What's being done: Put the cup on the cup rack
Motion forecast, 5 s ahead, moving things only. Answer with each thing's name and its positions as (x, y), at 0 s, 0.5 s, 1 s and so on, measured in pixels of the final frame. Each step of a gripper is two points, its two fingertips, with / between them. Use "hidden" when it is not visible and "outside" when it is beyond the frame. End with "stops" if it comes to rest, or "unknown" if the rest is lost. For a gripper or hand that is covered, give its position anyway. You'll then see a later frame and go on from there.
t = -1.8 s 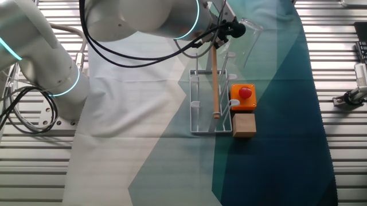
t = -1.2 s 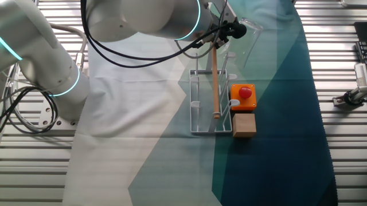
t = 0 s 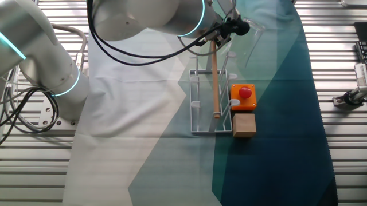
clear plastic cup: (243, 43) (248, 74) (261, 78) stops
gripper: (222, 31)/(224, 34) (221, 31)/(224, 36) (219, 28)/(224, 35) (225, 11)/(232, 22) (239, 13)/(245, 22) (240, 13)/(243, 19) (241, 12)/(243, 17) stops

